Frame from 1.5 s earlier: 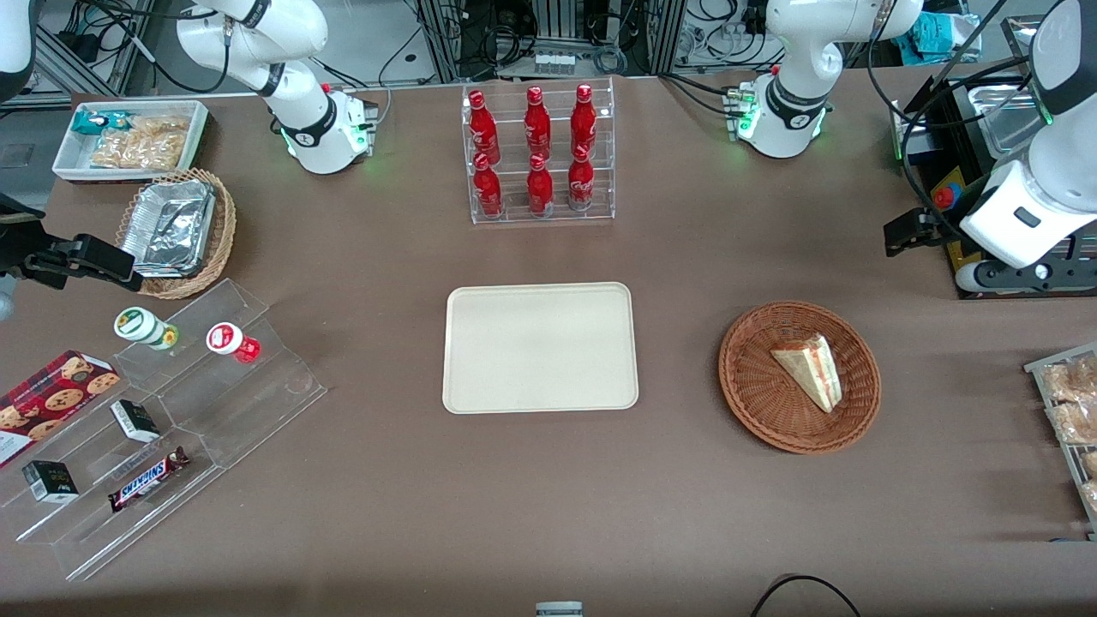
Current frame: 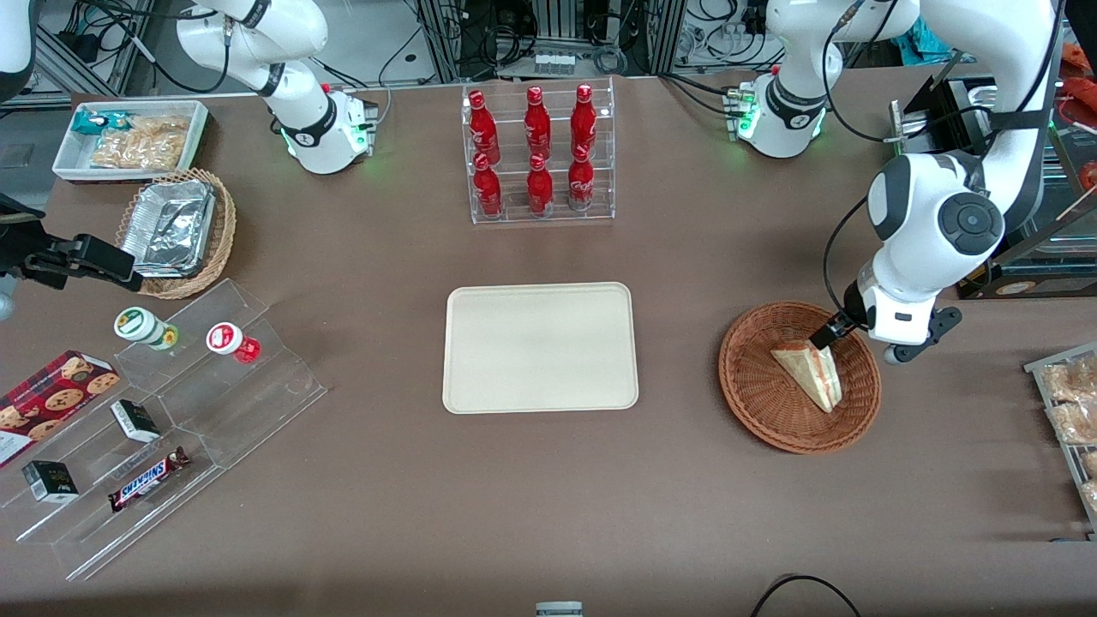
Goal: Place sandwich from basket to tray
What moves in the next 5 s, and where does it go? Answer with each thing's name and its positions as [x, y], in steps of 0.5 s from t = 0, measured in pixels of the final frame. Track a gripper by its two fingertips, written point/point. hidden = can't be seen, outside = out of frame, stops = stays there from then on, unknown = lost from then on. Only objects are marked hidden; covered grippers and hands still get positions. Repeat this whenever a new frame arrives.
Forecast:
triangular sandwich: [811, 368] [811, 368] [811, 368] [806, 364] [739, 362] [652, 356] [588, 348] [550, 344] stops
gripper: [817, 344]/[854, 316] [807, 362]/[838, 332] [801, 366]/[824, 342] [807, 356]/[813, 349] [753, 339]/[760, 337] [636, 326]/[644, 326] [566, 317]/[573, 317] [550, 323]/[557, 322] [542, 323]/[551, 322] [526, 320]/[567, 312] [586, 314]/[637, 298]

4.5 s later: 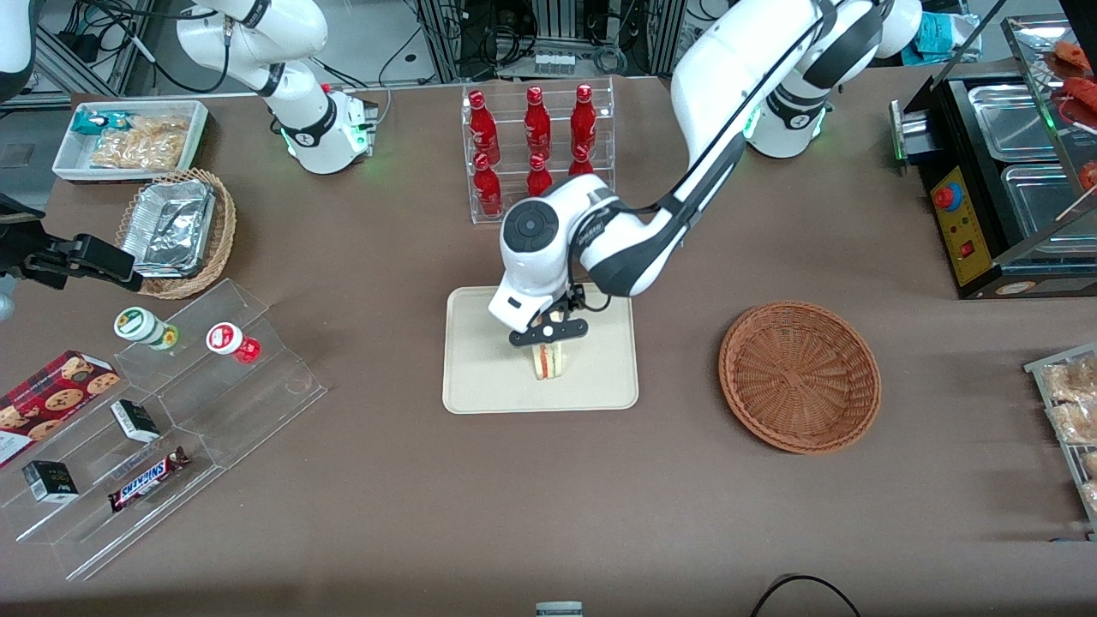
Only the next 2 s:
gripper: [525, 322]/[564, 315] [579, 311]/[630, 295] [689, 310]/[744, 301] [760, 269]/[820, 266] [871, 241]/[936, 242]

